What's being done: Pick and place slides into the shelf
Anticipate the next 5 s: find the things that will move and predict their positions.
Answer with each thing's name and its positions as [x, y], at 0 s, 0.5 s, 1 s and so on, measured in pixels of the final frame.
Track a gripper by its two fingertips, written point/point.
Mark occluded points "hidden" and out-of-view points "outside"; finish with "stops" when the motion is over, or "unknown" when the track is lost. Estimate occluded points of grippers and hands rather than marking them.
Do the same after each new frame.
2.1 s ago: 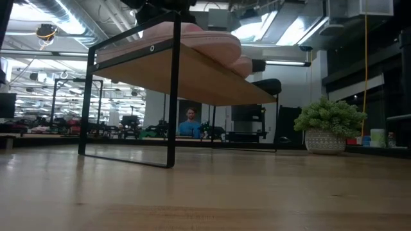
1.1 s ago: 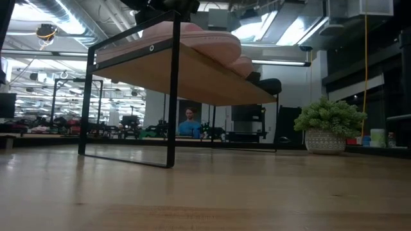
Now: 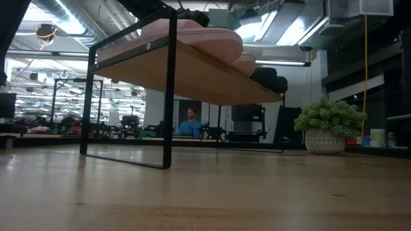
robot's left gripper: [208, 62]/[209, 60] [202, 72]/[206, 66] [201, 68]/[208, 59] [199, 67]/[204, 57] [201, 53]/[204, 43] [194, 17]/[196, 7] outside outside stops
robot's right gripper: outside outside outside outside outside outside [238, 9]/[238, 9] [225, 60]/[225, 60] [226, 79]/[226, 79] [226, 81]/[226, 81] [225, 64]/[225, 64]

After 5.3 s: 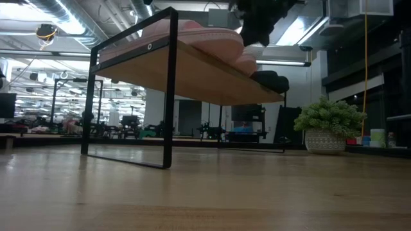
robot's left gripper: outside outside [174, 16]/[176, 8] [162, 28]/[164, 24] [153, 24]/[153, 23] [140, 53]/[140, 53] [125, 60]/[125, 60] [122, 65]/[122, 65] [121, 68]/[121, 68] stops
robot's right gripper: [230, 53]/[230, 53] [246, 12]/[246, 12] [253, 8]/[253, 8] [256, 26]/[256, 26] [260, 43]/[260, 43] [271, 35]/[271, 35] [272, 33]/[272, 33] [292, 15]/[292, 15] [320, 9]/[320, 9] [324, 31]/[323, 31] [321, 41]/[321, 41]

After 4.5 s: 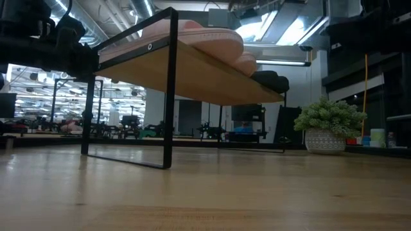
robot's right gripper: [324, 31]/[323, 31] [321, 41]/[321, 41] [321, 47]/[320, 47] [322, 47]/[319, 48] [340, 41]/[337, 43] [333, 50]/[330, 51] [327, 54]/[324, 55] stops

